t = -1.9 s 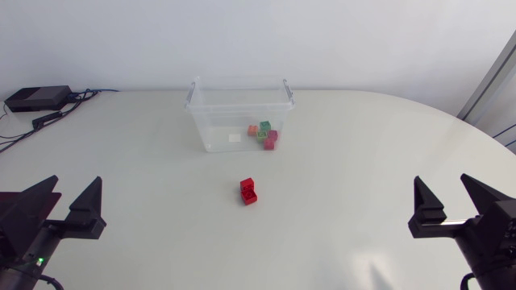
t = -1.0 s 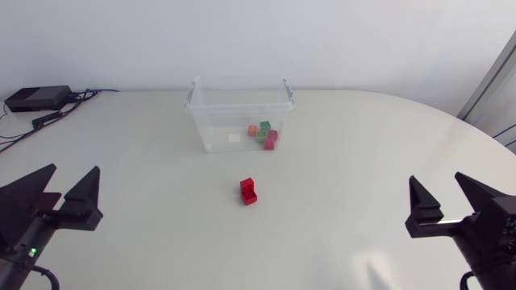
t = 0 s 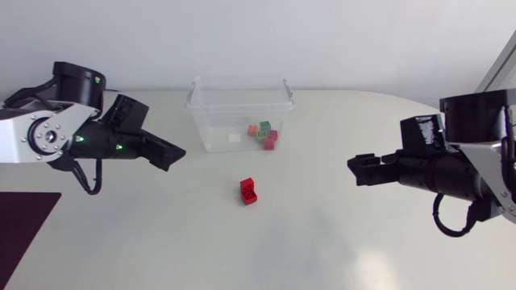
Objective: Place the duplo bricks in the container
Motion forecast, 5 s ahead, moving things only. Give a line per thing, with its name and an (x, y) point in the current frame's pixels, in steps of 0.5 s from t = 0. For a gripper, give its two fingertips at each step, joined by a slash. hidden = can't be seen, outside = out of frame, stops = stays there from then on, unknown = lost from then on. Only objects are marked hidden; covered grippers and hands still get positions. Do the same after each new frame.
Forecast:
red duplo brick: (247, 185) (247, 185) (247, 185) (245, 182) (244, 180) (243, 177) (245, 178) (245, 178) (241, 176) (221, 167) (201, 158)
robot's left gripper: (164, 145)/(187, 158) (201, 155)/(216, 174) (227, 164)/(239, 185) (240, 175)/(250, 195) (233, 170)/(243, 188) (232, 171)/(243, 190) (234, 176)/(244, 196) (238, 164)/(248, 183) (243, 180)/(247, 190) (235, 158)/(238, 164) (193, 148)/(196, 153)
robot's right gripper: (343, 168)/(379, 164) (308, 197)/(337, 181) (281, 210)/(307, 190) (279, 210)/(304, 191) (276, 213)/(300, 192) (275, 213)/(300, 193) (274, 215)/(298, 194) (273, 217)/(297, 196) (269, 223)/(293, 201) (260, 214)/(281, 189) (242, 208)/(256, 181)

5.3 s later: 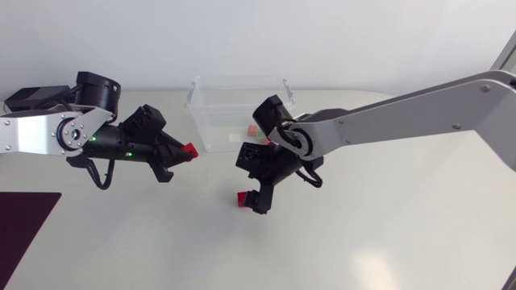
red duplo brick: (189, 152) (184, 153) (177, 141) (184, 87) (202, 113) (216, 134) stops
red duplo brick: (244, 199) (244, 199) (245, 194) (248, 169) (257, 115) (258, 78) (232, 114) (211, 143) stops
robot's left gripper: (189, 154)/(193, 161) (185, 157)/(188, 163) (176, 150)/(179, 157) (186, 90)/(191, 94) (205, 88)/(214, 93) (192, 77)/(214, 90) (159, 72)/(186, 87) (98, 62)/(136, 79) (61, 86)/(105, 102) (56, 119)/(101, 133) (58, 147)/(105, 159)
robot's right gripper: (243, 210)/(251, 181) (246, 213)/(247, 187) (245, 207)/(246, 198) (250, 179)/(251, 169) (255, 127)/(260, 119) (257, 70)/(264, 65) (249, 96)/(263, 85) (282, 70)/(310, 53) (336, 76)/(376, 57) (390, 106)/(441, 89) (422, 147)/(478, 138)

